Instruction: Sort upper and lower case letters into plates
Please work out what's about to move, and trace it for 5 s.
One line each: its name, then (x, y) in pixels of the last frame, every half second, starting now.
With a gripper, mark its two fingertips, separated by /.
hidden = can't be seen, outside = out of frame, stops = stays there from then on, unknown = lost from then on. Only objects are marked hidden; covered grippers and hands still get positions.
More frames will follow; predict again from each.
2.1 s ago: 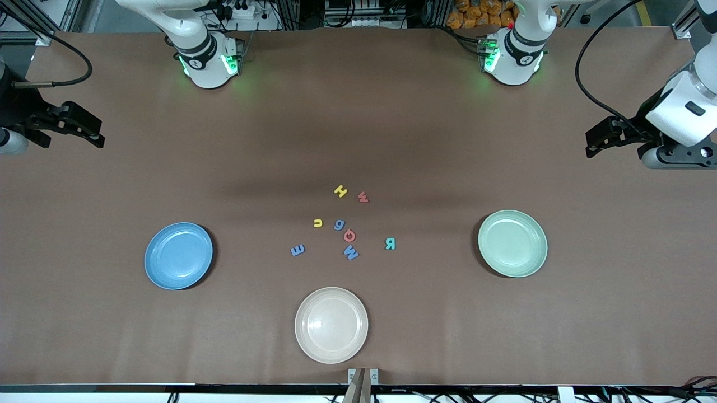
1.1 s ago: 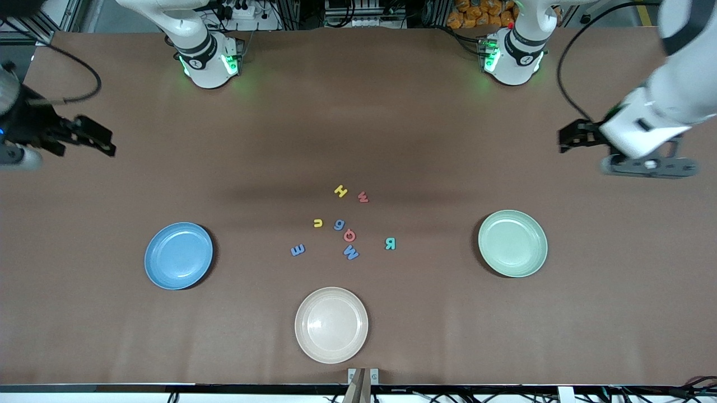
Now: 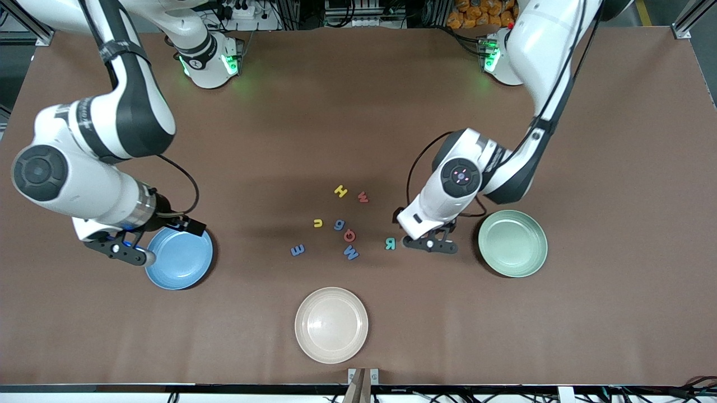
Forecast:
robot's left gripper: (401, 226)/(433, 231) (386, 241)/(415, 244) (381, 246)/(410, 248) (379, 247)/(406, 248) (378, 246)/(399, 247) (384, 248)/(393, 249) (397, 243)/(405, 243) (448, 245)/(458, 247) (489, 244)/(498, 248) (492, 239)/(509, 246) (455, 231)/(486, 237)
robot's right gripper: (168, 218)/(202, 230) (183, 222)/(214, 236) (200, 222)/(231, 238) (221, 221)/(251, 237) (250, 213)/(280, 227) (280, 208)/(309, 220) (289, 211)/(318, 222) (299, 213)/(327, 223) (315, 209)/(341, 220) (318, 214)/(344, 226) (322, 214)/(345, 229)

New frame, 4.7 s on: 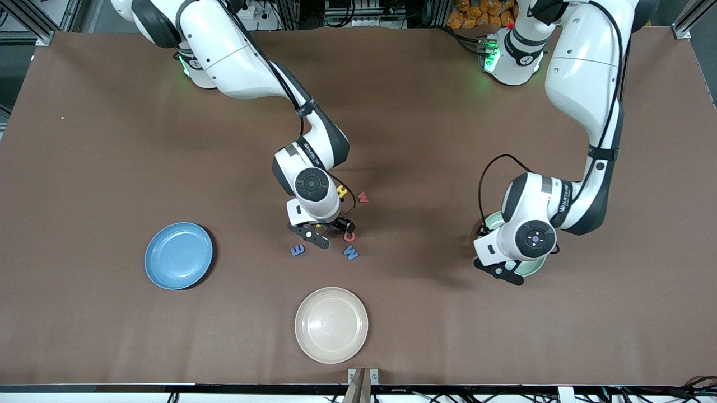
robot's left gripper: (486, 237)/(510, 247) (439, 229)/(470, 231) (420, 229)/(451, 226) (420, 229)/(450, 226) (418, 229)/(449, 226) (417, 232)/(448, 230) (417, 236)/(450, 236) (416, 237)/(449, 237) (377, 243)/(407, 248) (348, 234)/(377, 245) (333, 229)/(360, 242)
robot's right gripper: (320, 215)/(345, 228) (323, 214)/(347, 228) (325, 212)/(349, 227) (326, 213)/(349, 228) (323, 211)/(347, 225) (324, 211)/(347, 226) (331, 217)/(342, 225) (329, 223)/(336, 228) (264, 225)/(272, 230) (194, 230)/(202, 234) (171, 239)/(180, 243)

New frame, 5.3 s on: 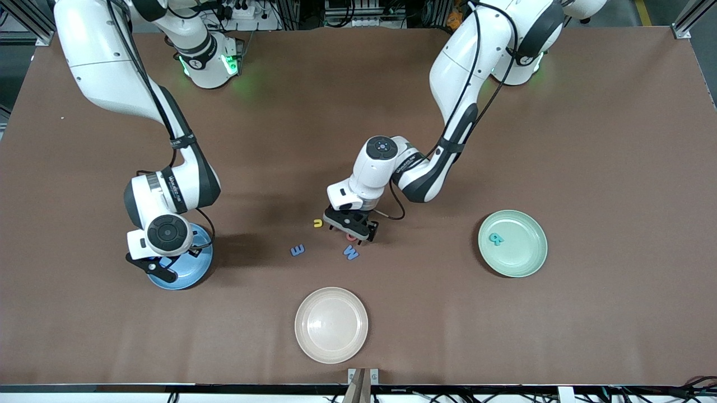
red letter Q: (352, 235) (352, 235) (351, 235) (350, 234) (351, 233) (353, 233) hidden hidden hidden hidden (513, 238)
robot's left gripper: (331, 228)/(357, 242) (336, 229)/(360, 243) (340, 232)/(355, 240) (342, 232)/(354, 238) (345, 231)/(356, 236) (351, 231)/(361, 235) (359, 234)/(370, 238) (386, 241)/(398, 244) (466, 250)/(477, 256) (523, 238)/(532, 246) (512, 238)/(523, 248)
robot's right gripper: (166, 236)/(185, 247) (151, 232)/(179, 248) (151, 231)/(179, 247) (151, 226)/(181, 240) (164, 226)/(193, 240) (188, 226)/(216, 241) (222, 226)/(250, 239) (248, 227)/(276, 237) (292, 221)/(321, 225) (300, 219)/(328, 221) (302, 221)/(330, 222)

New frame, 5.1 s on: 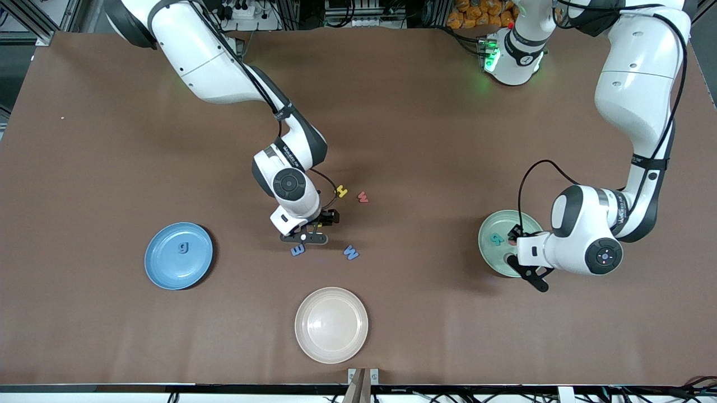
robot's left gripper: (511, 238)/(523, 248) (505, 239)/(526, 258) (477, 241)/(503, 255) (427, 240)/(456, 250) (375, 243)/(402, 258) (358, 245)/(383, 261) (343, 240)/(368, 257) (338, 243)/(361, 260) (339, 247)/(356, 260) stops
robot's right gripper: (302, 220)/(330, 221) (302, 220)/(330, 221) (311, 222)/(323, 223) (305, 228)/(313, 229) (229, 241)/(239, 242) (169, 248)/(178, 250) (163, 253)/(188, 257) (144, 258)/(178, 264) (141, 250)/(175, 257) (143, 243)/(177, 249) (152, 233)/(186, 240)

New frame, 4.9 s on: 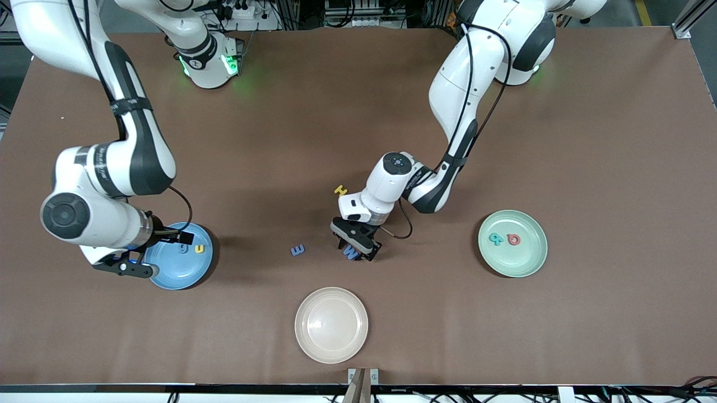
robot's right gripper: (154, 233)/(188, 239) (152, 235)/(187, 239) (156, 235)/(191, 238) (156, 236)/(191, 239) (151, 235)/(186, 240) (154, 231)/(189, 235) (155, 230)/(190, 234) (156, 230)/(191, 234) (163, 229)/(198, 232) stops

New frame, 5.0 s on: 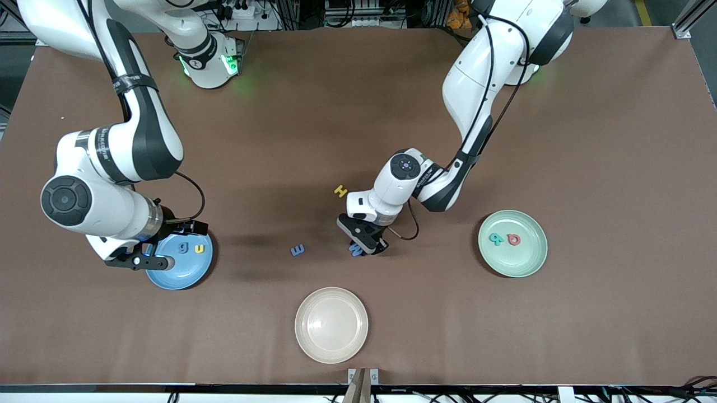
blue letter W: (356, 250) (357, 249) (366, 251) hidden hidden (507, 227) (521, 225) (511, 223) (504, 223) hidden hidden
robot's left gripper: (352, 245)/(361, 254) (353, 243)/(363, 252) (358, 243)/(368, 252) (403, 248)/(413, 258) (464, 233)/(473, 245) (504, 223)/(512, 234) (520, 222)/(527, 233) (510, 218)/(517, 229) (501, 215)/(513, 230) (476, 221)/(500, 237) (440, 234)/(468, 241)
robot's right gripper: (167, 229)/(203, 231) (168, 229)/(203, 231) (168, 229)/(203, 231) (170, 230)/(206, 232) (204, 232)/(239, 231) (285, 223)/(317, 215) (335, 205)/(362, 193) (346, 203)/(372, 192) (346, 204)/(372, 193) (349, 205)/(372, 195) (357, 202)/(364, 199)

